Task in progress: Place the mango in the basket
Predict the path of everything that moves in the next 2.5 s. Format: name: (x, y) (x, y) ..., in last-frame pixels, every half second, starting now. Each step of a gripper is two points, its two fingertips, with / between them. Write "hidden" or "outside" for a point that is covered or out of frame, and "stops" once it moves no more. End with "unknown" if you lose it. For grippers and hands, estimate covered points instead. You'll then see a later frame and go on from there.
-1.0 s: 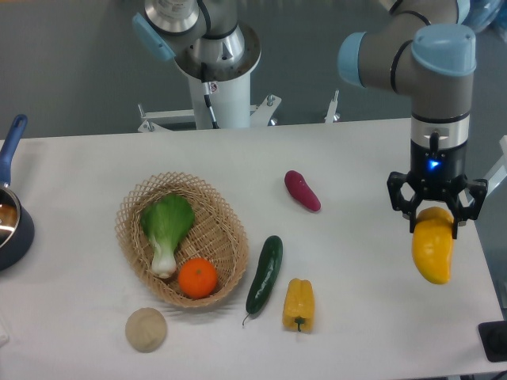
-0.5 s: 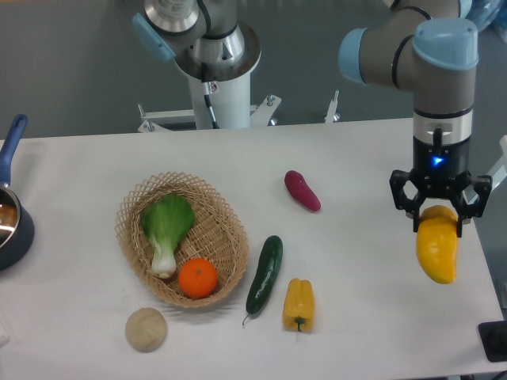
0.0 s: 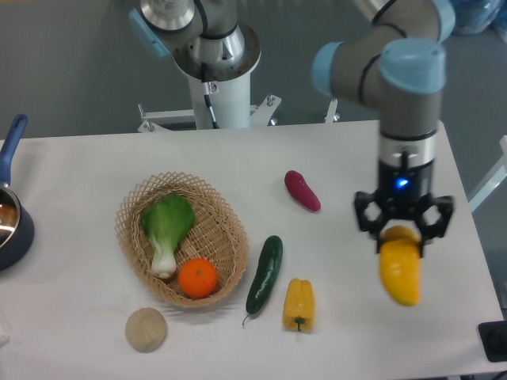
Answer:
yellow mango: (400, 266) (286, 268) (216, 248) (198, 232) stops
gripper: (411, 253)/(398, 252) (299, 261)/(287, 259) (220, 239)/(212, 234) (207, 222)/(197, 215) (234, 226)/(201, 206) (378, 205)/(330, 196)

